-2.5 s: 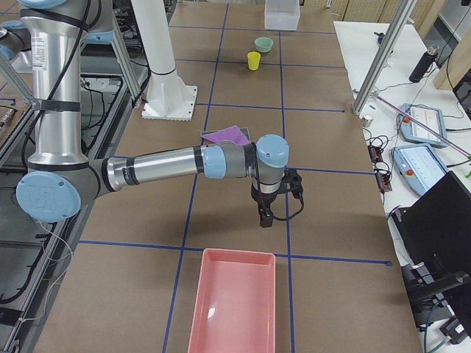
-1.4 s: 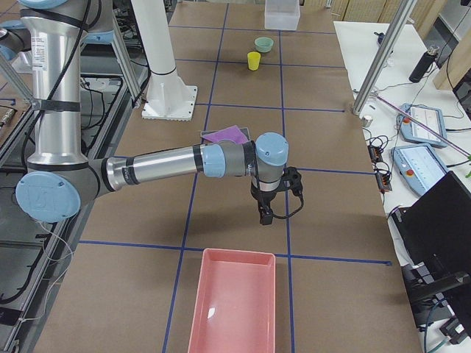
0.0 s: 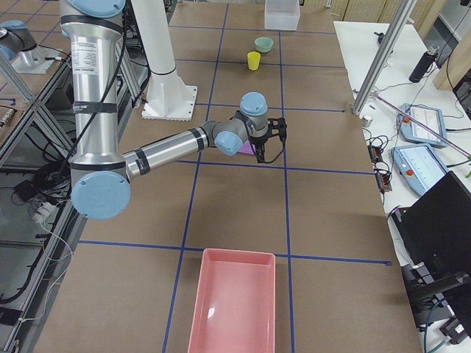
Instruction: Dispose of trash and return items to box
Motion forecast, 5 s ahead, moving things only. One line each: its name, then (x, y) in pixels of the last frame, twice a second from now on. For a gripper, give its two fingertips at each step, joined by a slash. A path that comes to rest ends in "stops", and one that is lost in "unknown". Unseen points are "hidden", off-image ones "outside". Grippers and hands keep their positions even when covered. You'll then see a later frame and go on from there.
purple cloth: (231, 140) (231, 140) (231, 140) (231, 141) (231, 142) (236, 142) (250, 167) (254, 216) (238, 261) (229, 290) (223, 307)
robot's left gripper: outside/(256, 1) outside/(255, 2) outside/(254, 4) outside/(254, 4) outside/(254, 4) (256, 0)/(254, 4) (257, 2)/(256, 6) (259, 2)/(258, 6) (261, 2)/(259, 6) (263, 2)/(262, 6) (262, 13)/(264, 18)
robot's right gripper: (260, 144)/(262, 162) (241, 126)/(245, 139) (238, 128)/(244, 138) (243, 134)/(249, 142) (246, 140)/(248, 141) (246, 140)/(246, 140) (261, 149)/(261, 149) (260, 186)/(260, 186) (245, 246)/(245, 247) (232, 286)/(236, 295) (230, 271)/(243, 299)

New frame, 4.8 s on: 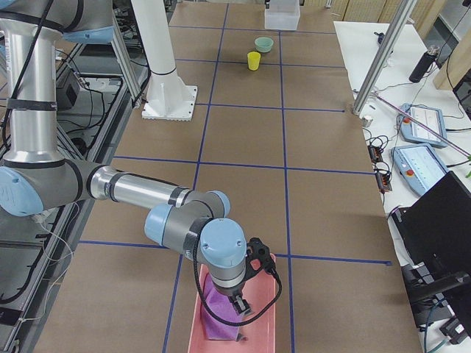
yellow cup: (254, 61) (254, 61) (254, 61) (257, 56) (261, 48) (266, 39) hidden hidden hidden (278, 11) (279, 14)
robot's left gripper: (264, 7)/(265, 11) (255, 27)/(258, 33) (251, 44)/(253, 51) (251, 51)/(253, 58) (252, 56)/(253, 58) (260, 45)/(260, 45) (271, 11)/(271, 12) outside outside (276, 9)/(276, 9) (277, 10)/(277, 12)
robot's right gripper: (228, 285)/(238, 304) (243, 243)/(255, 271) (259, 205)/(268, 229) (259, 202)/(268, 225) (258, 203)/(267, 226) (261, 198)/(268, 221) (263, 192)/(269, 214) stops

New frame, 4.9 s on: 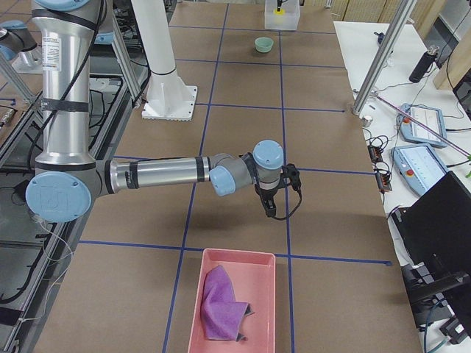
robot's left gripper: (276, 11)/(276, 12) outside/(284, 2) (271, 16)/(272, 21) (259, 35)/(260, 42) (257, 44)/(257, 47) (258, 43)/(259, 44) (261, 39)/(261, 39) (264, 38)/(264, 39) (263, 39)/(265, 43) (261, 43)/(262, 45) (260, 45)/(260, 45)

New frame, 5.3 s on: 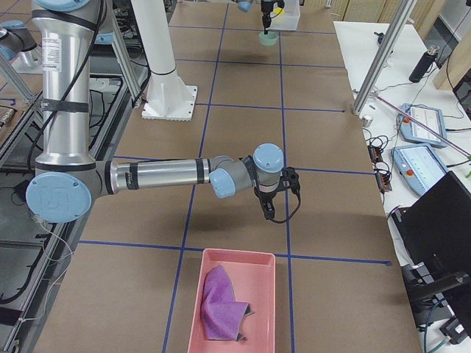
pale green bowl: (268, 38) hidden hidden hidden hidden (282, 9) stops
robot's left gripper: (264, 35)/(265, 35) (280, 6)/(280, 6) outside outside outside outside (275, 2)/(278, 6) (262, 13)/(261, 18) (264, 5)/(261, 12) (266, 2)/(263, 9) (266, 1)/(263, 8)
robot's right gripper: (262, 194)/(267, 215) (261, 194)/(267, 215) (261, 195)/(267, 217) (262, 196)/(267, 218) (262, 196)/(268, 217) (262, 195)/(268, 216) (264, 197)/(271, 219) (278, 200)/(284, 222) (278, 200)/(285, 222) (275, 196)/(283, 218) (269, 193)/(276, 214)

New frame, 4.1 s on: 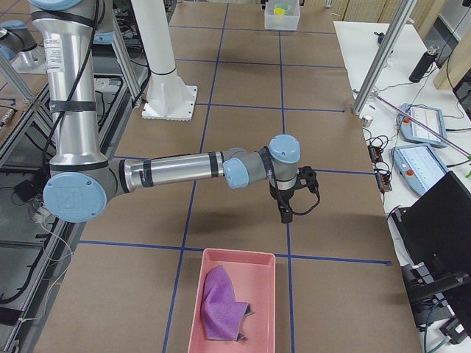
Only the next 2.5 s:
robot's right gripper: (277, 200)/(285, 221) (274, 195)/(282, 216) (269, 193)/(275, 215) (271, 191)/(278, 212) (272, 187)/(279, 209) (270, 187)/(277, 208)

